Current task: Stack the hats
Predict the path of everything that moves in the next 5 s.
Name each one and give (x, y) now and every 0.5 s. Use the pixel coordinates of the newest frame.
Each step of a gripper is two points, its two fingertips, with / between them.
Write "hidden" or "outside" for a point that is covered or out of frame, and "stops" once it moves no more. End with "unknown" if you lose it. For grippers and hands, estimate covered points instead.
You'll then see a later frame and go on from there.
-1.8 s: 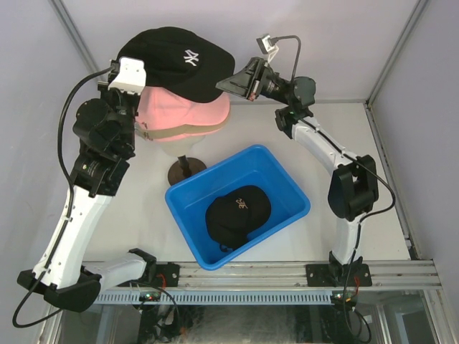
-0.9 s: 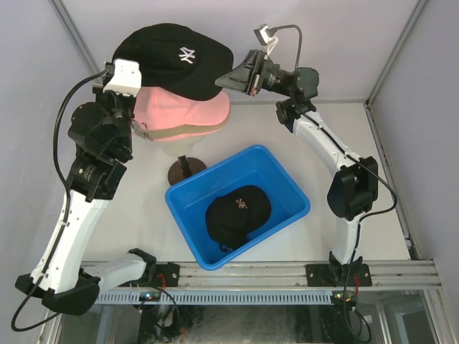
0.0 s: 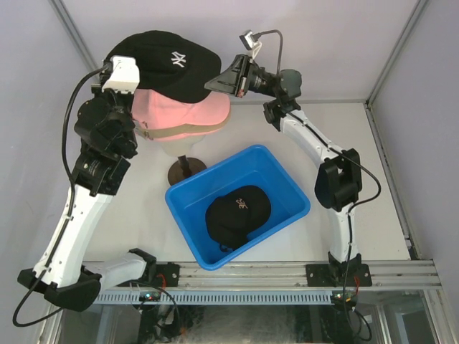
black cap with white NY logo: (163, 67) (169, 69) (178, 76) (177, 80) (179, 85) (182, 89) (183, 90) (185, 91) (182, 90) (174, 89) (172, 91)
robot's left gripper: (103, 84)/(103, 84) (106, 85)/(106, 85) (116, 96)/(116, 96) (118, 101)/(118, 101) (121, 104)/(121, 104) (125, 105)/(125, 105) (126, 106)/(126, 106) (131, 106)/(131, 106) (124, 105)/(124, 105) (113, 107)/(115, 107) (103, 111)/(111, 110)
robot's right gripper: (206, 83)/(206, 83) (209, 88)/(209, 88) (216, 92)/(216, 92) (215, 95)/(215, 95) (218, 101)/(218, 101) (221, 104)/(221, 104) (221, 106)/(221, 106) (226, 109)/(226, 109) (223, 100)/(223, 101) (216, 103)/(216, 104) (217, 106)/(217, 107)

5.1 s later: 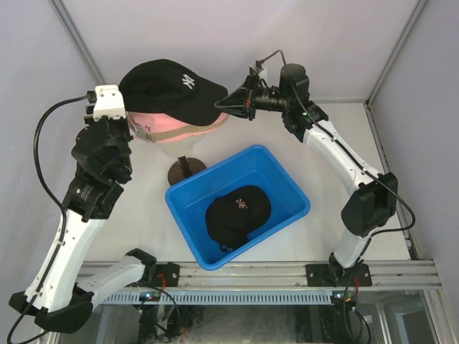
black cap with white NY logo: (171, 92) (170, 93) (168, 95) (165, 98) (162, 100) (164, 99) (165, 98) stops
pink cap: (177, 105) (176, 106) (174, 108) (171, 110) stops
beige cap: (177, 117) (176, 118) (174, 119) (171, 122) stops
robot's left gripper: (101, 112)/(111, 110) (90, 116)/(111, 112) (86, 123)/(111, 118) (89, 135)/(112, 128) (86, 140)/(110, 132) (82, 148)/(107, 140) (84, 147)/(112, 138) (87, 125)/(120, 117) (94, 113)/(127, 105) (104, 108)/(128, 103) (128, 102)/(129, 102)
robot's right gripper: (217, 106)/(217, 106) (217, 106)/(217, 107) (216, 106)/(216, 107) (212, 109)/(213, 109) (209, 110)/(209, 111) (210, 110)/(211, 111) (212, 111)/(212, 112) stops

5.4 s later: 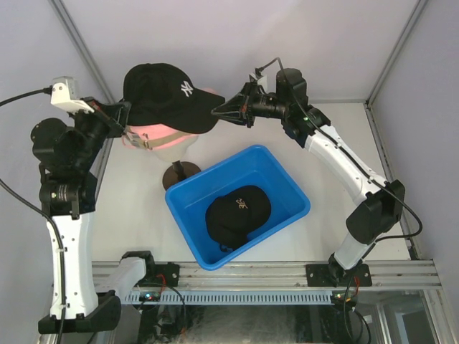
black cap with white NY logo: (171, 100) (167, 100) (160, 96) (153, 95) (149, 97) (152, 98) (156, 95) (160, 95) (163, 95) (164, 97) (167, 99)
robot's left gripper: (127, 102)/(127, 102) (123, 108)/(123, 108) (117, 106)/(117, 106) (109, 107)/(109, 107) (108, 116)/(108, 116) (122, 119)/(122, 119) (130, 113)/(130, 113) (134, 113)/(134, 113) stops
robot's right gripper: (213, 114)/(213, 114) (214, 109)/(214, 110) (207, 98)/(207, 99) (203, 92)/(203, 93) (199, 93)/(199, 94) (203, 89)/(203, 90) (207, 86)/(207, 86) (210, 94)/(210, 94) (213, 92)/(213, 93) (215, 96)/(215, 96) (216, 108)/(216, 108)

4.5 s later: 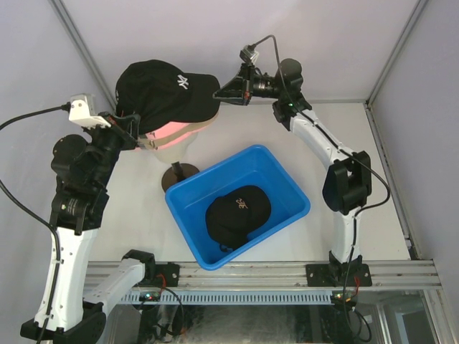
robot's left gripper: (136, 115)/(136, 115) (136, 114)/(136, 114) (139, 105)/(139, 105) (138, 102)/(138, 102) (136, 103)/(136, 103) (136, 104)/(136, 104) (135, 105)/(135, 105) (134, 106)/(134, 106) (132, 104)/(132, 104) (130, 102)/(130, 102) (131, 105)/(131, 105)
robot's right gripper: (215, 96)/(215, 96) (216, 107)/(216, 107) (213, 118)/(213, 118) (203, 128)/(212, 140) (225, 115)/(235, 125) (221, 102)/(229, 110) (217, 106)/(225, 113) (210, 97)/(218, 104) (208, 87)/(215, 92) (210, 82)/(216, 87) (213, 74)/(218, 78)

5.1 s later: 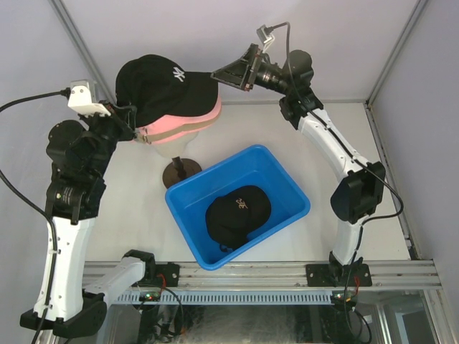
robot's left gripper: (133, 106)/(134, 106) (140, 108)/(146, 108) (137, 107)/(148, 106) (127, 104)/(141, 103) (114, 105)/(131, 103) (99, 70)/(121, 66) (135, 38)/(157, 37) (155, 58)/(171, 58) (149, 66)/(168, 66) (106, 52)/(131, 48) (144, 127)/(162, 130)
robot's right gripper: (213, 74)/(218, 77) (213, 65)/(217, 67) (210, 65)/(215, 69) (215, 74)/(222, 81) (220, 63)/(228, 72) (211, 62)/(221, 73) (217, 68)/(227, 80) (222, 74)/(232, 85) (222, 74)/(232, 85) (230, 74)/(241, 81) (244, 126)/(259, 129)

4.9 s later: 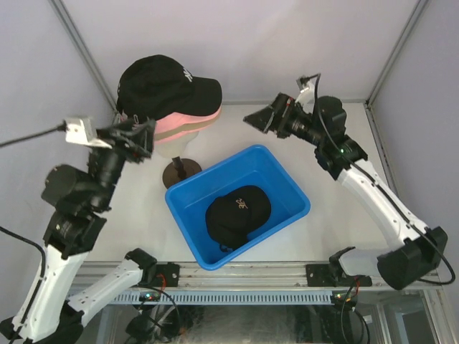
black cap with gold logo: (237, 216) (237, 216) (237, 216) (237, 216) (240, 214) (238, 217) (231, 207) (206, 172) (168, 127) (154, 98) (131, 88)
robot's left gripper: (136, 117)/(155, 118) (186, 165)/(203, 170) (197, 189)/(213, 196) (202, 204)/(218, 214) (210, 212)/(225, 222) (222, 219)/(223, 220) (213, 204)/(215, 205) (192, 189)/(194, 191) (148, 141)/(151, 142) (137, 114)/(141, 115) (90, 96)/(94, 97)
robot's right gripper: (244, 119)/(258, 123) (253, 174)/(256, 174) (257, 180)/(263, 180) (255, 177)/(271, 178) (256, 176)/(272, 177) (259, 177)/(274, 177) (263, 175)/(275, 175) (267, 162)/(278, 161) (266, 137)/(276, 134) (256, 112)/(265, 109) (237, 86)/(246, 80)

